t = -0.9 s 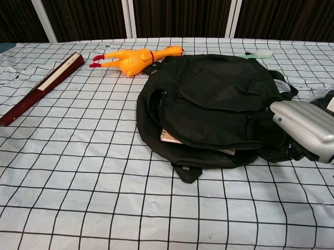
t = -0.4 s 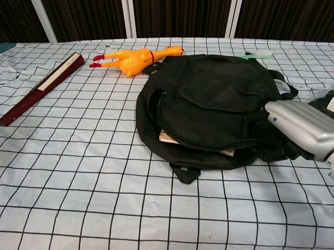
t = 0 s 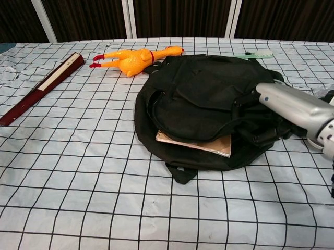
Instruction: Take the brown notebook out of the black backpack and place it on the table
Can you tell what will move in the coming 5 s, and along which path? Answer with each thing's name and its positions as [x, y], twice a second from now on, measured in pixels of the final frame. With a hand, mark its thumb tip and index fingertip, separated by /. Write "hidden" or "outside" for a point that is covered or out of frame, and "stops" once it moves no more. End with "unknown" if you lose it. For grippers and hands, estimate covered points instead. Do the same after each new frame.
brown spiral notebook: [198, 119] [198, 119] [198, 119] [198, 119] [198, 119] [198, 119] [198, 119] [200, 117] [202, 115] [202, 110] [200, 101]
black backpack: [212, 111] [214, 108] [218, 103] [218, 100] [219, 99] [219, 99] [219, 99] [219, 99] [219, 99] [220, 98] [221, 95]
left robot hand: outside [0, 138]/[21, 88] [87, 127]/[118, 80] [126, 130]/[156, 91] [141, 147]/[172, 107] [152, 143]/[182, 106] [160, 145]/[185, 111] [166, 141]/[181, 121] [172, 133]/[176, 120] [173, 121]/[173, 113] [169, 107]/[167, 98]
right robot hand: [240, 130]/[234, 117] [239, 66]/[230, 49] [237, 47]/[229, 32] [240, 42]/[232, 26] [247, 40]/[240, 24] [250, 40]/[242, 24] [250, 40]/[242, 24] [251, 40]/[243, 24] [252, 38]/[245, 23] [255, 37]/[247, 21] [262, 30]/[255, 13]

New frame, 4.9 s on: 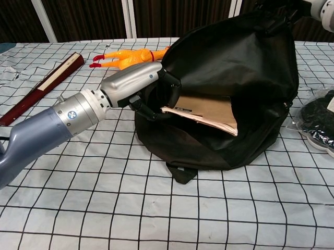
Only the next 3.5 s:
brown spiral notebook: [202, 106] [190, 83] [158, 5] [110, 1] [132, 9] [171, 33] [155, 93] [151, 111]
black backpack: [221, 96] [222, 92] [220, 97] [215, 108] [214, 112] stops
left robot hand: [171, 115]/[171, 107] [159, 74]/[154, 64] outside outside outside [159, 7]/[156, 0] [103, 83]/[131, 52] outside
right robot hand: [260, 31]/[254, 15] [268, 27]/[262, 9] [272, 40]/[260, 17] [281, 95]/[245, 70] [324, 107]/[306, 74] outside outside outside

